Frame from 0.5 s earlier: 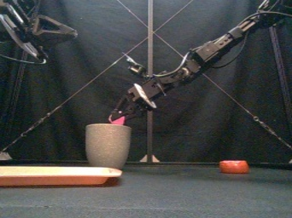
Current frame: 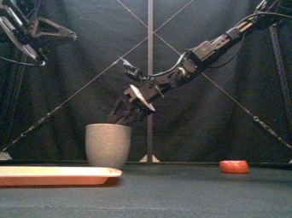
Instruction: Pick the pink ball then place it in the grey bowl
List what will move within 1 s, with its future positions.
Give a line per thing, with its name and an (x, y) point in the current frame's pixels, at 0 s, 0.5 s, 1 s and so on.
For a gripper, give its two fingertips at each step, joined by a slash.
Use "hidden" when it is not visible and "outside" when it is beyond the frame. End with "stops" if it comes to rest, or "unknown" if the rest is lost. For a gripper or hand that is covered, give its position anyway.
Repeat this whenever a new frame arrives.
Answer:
right gripper: (106, 123)/(114, 127) (125, 89)/(132, 96) (175, 60)/(175, 72)

